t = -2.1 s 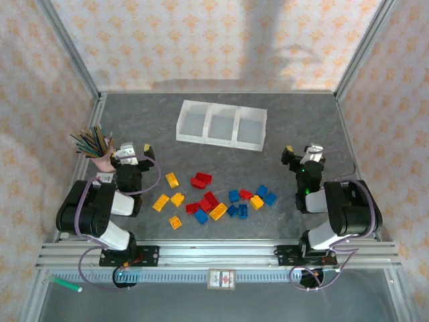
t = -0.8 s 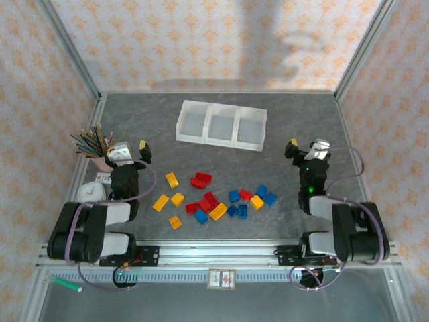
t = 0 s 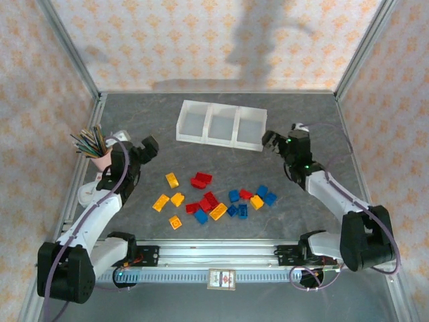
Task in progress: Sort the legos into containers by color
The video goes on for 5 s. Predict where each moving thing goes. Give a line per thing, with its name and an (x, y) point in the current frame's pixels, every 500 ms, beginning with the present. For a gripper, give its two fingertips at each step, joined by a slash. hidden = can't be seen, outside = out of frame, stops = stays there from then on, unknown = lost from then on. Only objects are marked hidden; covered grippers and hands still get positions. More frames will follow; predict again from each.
yellow rectangular brick: (172, 180) hidden hidden hidden hidden hidden (198, 123) stops
robot's left gripper: (130, 151)/(150, 140) (158, 178)/(178, 173) (165, 183)/(179, 180) (171, 176)/(176, 174) (176, 147)/(182, 146) (184, 121)/(189, 119) (190, 115)/(198, 113) (187, 115)/(202, 113) (169, 150)/(186, 148) (169, 183)/(186, 182) (171, 198)/(188, 197)
robot's right gripper: (269, 135)/(288, 144) (224, 159)/(245, 162) (215, 164)/(237, 165) (215, 165)/(236, 165) (219, 157)/(241, 159) (224, 143)/(245, 147) (222, 140)/(242, 143) (222, 141)/(243, 143) (212, 160)/(233, 159) (206, 179)/(227, 177) (209, 182)/(230, 181)

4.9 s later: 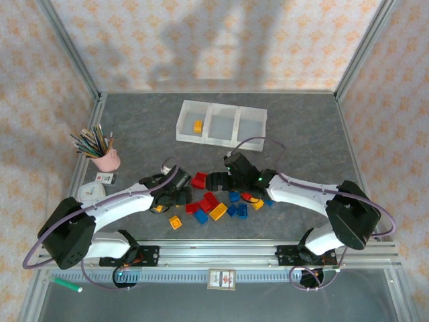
yellow sloped brick: (178, 199) hidden hidden hidden hidden hidden (196, 130) stops
robot's left gripper: (169, 197)/(186, 196) (174, 201)/(187, 200) (175, 199)/(182, 198) (175, 157)/(182, 155) (183, 119)/(189, 117) (188, 114)/(198, 112) (181, 122)/(194, 120) (158, 168)/(173, 164) (147, 199)/(167, 192) (155, 206)/(174, 199) (157, 206)/(171, 202)
robot's right gripper: (209, 182)/(230, 181) (209, 181)/(231, 181) (210, 181)/(231, 180) (218, 159)/(239, 162) (222, 148)/(242, 152) (219, 144)/(240, 147) (217, 145)/(238, 147) (206, 171)/(227, 169) (207, 183)/(228, 182) stops

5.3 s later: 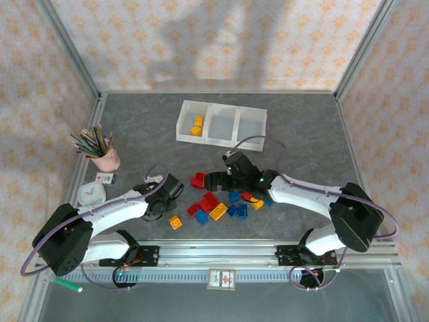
robot's left gripper: (159, 204)/(168, 202) (168, 190)/(173, 188) (182, 131)/(188, 129) (187, 118)/(195, 117) (181, 127)/(194, 125) (173, 167)/(189, 165) (166, 208)/(184, 204) (164, 222)/(181, 216) (170, 221)/(181, 218) (177, 208)/(184, 206) (173, 156)/(180, 154)
robot's right gripper: (207, 181)/(228, 180) (211, 174)/(231, 174) (226, 143)/(246, 149) (224, 139)/(244, 144) (222, 137)/(242, 141) (215, 164)/(236, 164) (218, 181)/(238, 178) (218, 183)/(238, 180) (217, 184)/(238, 182) (215, 178)/(235, 176) (229, 158)/(250, 161)

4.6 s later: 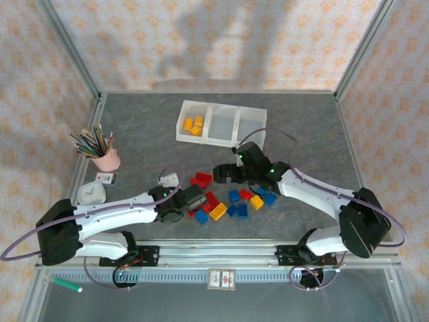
robot's left gripper: (177, 201)/(185, 198) (174, 146)/(181, 143) (185, 116)/(191, 114) (187, 116)/(199, 114) (182, 126)/(196, 124) (200, 174)/(214, 176) (215, 206)/(229, 212) (211, 208)/(225, 214) (212, 208)/(224, 213) (212, 212)/(223, 217) (215, 212)/(223, 216)
robot's right gripper: (216, 174)/(237, 173) (231, 156)/(251, 159) (232, 148)/(252, 153) (231, 143)/(251, 148) (235, 147)/(255, 152) (243, 165)/(264, 170) (248, 171)/(269, 177) stops

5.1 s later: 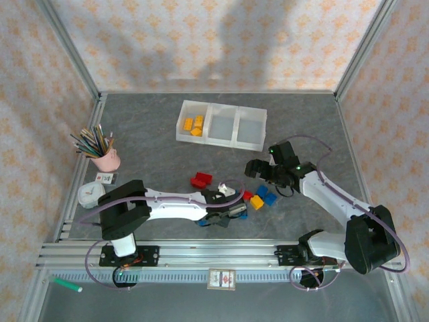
robot's left gripper: (215, 212)/(223, 215) (205, 185)/(212, 187) (187, 129)/(193, 129) (189, 115)/(196, 114) (187, 114)/(199, 112) (208, 137)/(223, 138) (238, 183)/(253, 187) (249, 201)/(264, 206) (252, 197)/(267, 201) (249, 193)/(263, 197) (250, 200)/(259, 203)
robot's right gripper: (249, 171)/(270, 177) (246, 166)/(266, 172) (239, 153)/(257, 160) (236, 151)/(255, 157) (237, 149)/(256, 154) (252, 150)/(272, 157) (265, 163)/(284, 173) (269, 166)/(288, 176) (271, 163)/(290, 174) stops

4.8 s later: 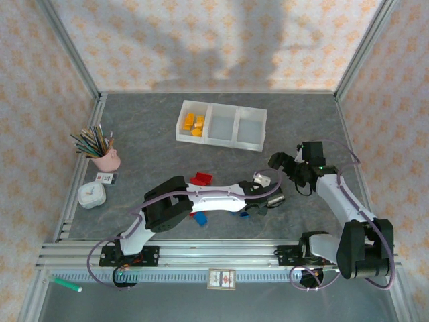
blue square brick: hidden hidden (271, 195) (271, 195) (271, 195) (271, 195) (271, 195) (272, 196) (273, 197) (273, 188) (253, 154)
robot's left gripper: (249, 199)/(262, 203) (250, 198)/(258, 200) (221, 155)/(229, 154) (192, 123)/(198, 122) (188, 113)/(202, 110) (197, 139)/(215, 138) (209, 165)/(230, 166) (213, 169)/(235, 171) (213, 169)/(235, 171) (213, 169)/(235, 171) (197, 152)/(219, 150)
robot's right gripper: (272, 163)/(290, 174) (271, 163)/(288, 174) (255, 154)/(274, 163) (232, 150)/(251, 157) (234, 143)/(254, 149) (257, 161)/(280, 169) (270, 185)/(286, 193) (269, 186)/(281, 193) (273, 191)/(282, 197) (273, 193)/(279, 196) (253, 145)/(258, 147)

